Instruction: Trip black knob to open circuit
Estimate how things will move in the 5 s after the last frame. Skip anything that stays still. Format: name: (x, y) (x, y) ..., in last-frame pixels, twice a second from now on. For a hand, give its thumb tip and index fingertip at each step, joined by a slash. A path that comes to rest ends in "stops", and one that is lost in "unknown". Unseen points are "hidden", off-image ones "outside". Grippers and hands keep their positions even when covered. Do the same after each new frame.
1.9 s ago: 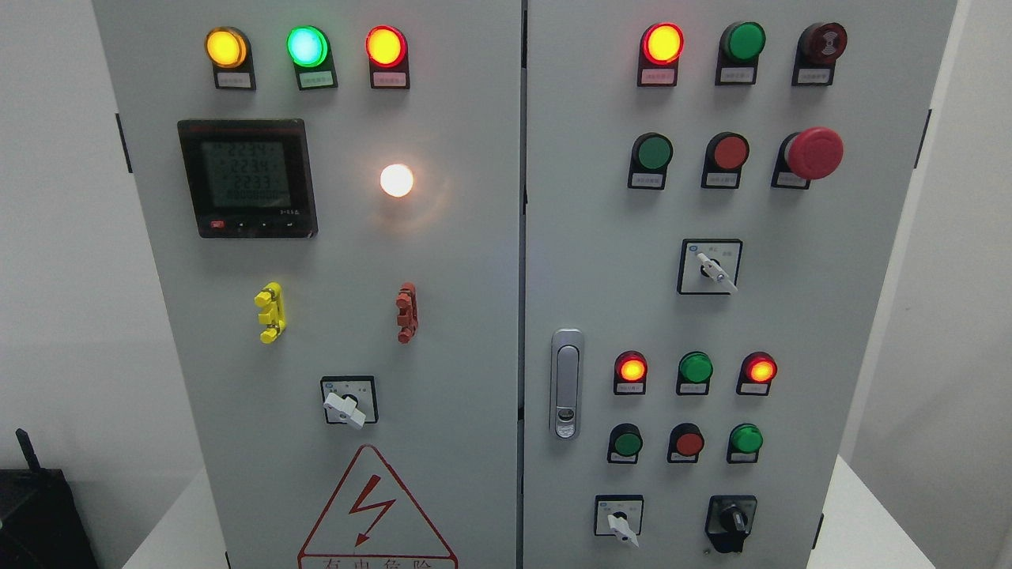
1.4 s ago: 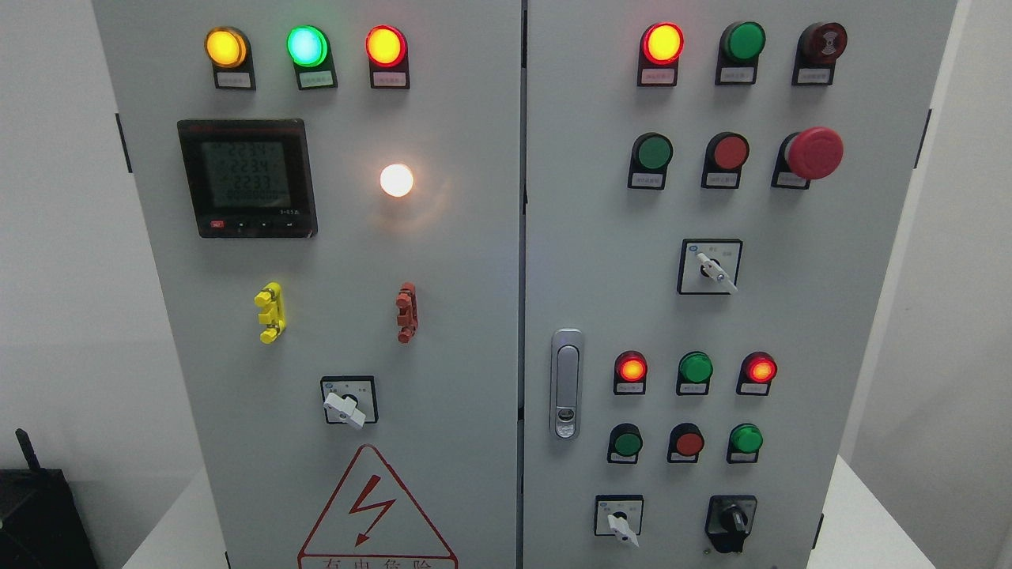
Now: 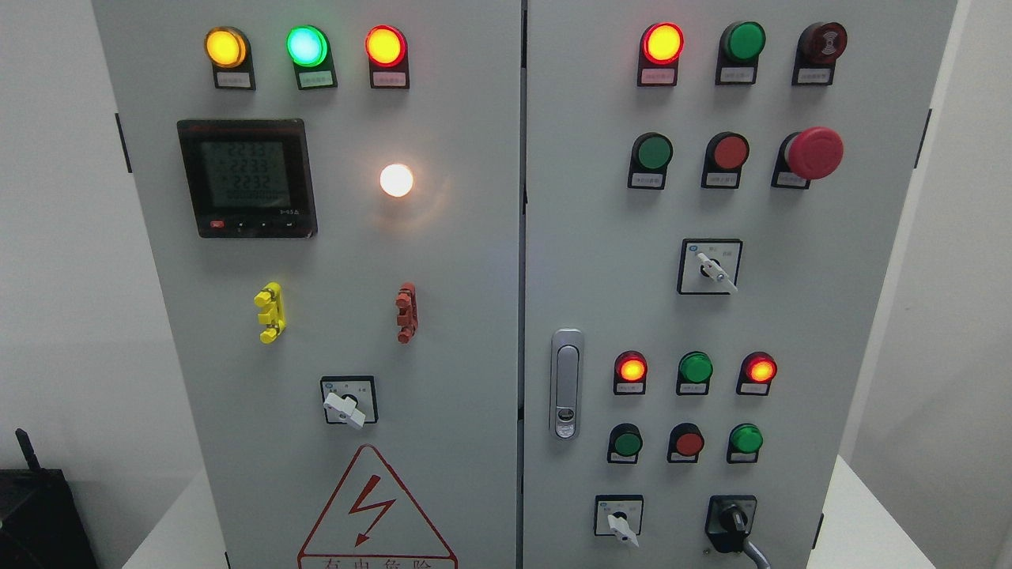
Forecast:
robot hand: (737, 567)/(735, 534) (734, 567)/(732, 534) (734, 567)/(732, 534) (734, 567)/(732, 534) (727, 567)/(726, 534) (721, 567)/(719, 534) (718, 567)/(716, 534) stops

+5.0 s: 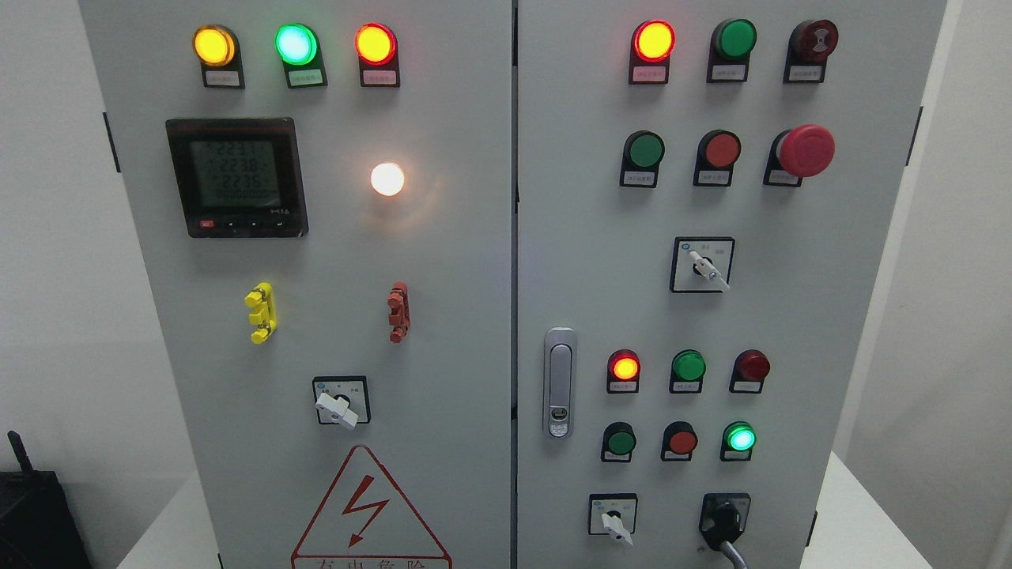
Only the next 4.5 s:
robot hand: (713, 567)/(710, 534) (718, 567)/(713, 536) (729, 567)/(724, 534) (732, 567)/(728, 536) (735, 567)/(730, 537) (735, 567)/(732, 539) outside outside outside outside

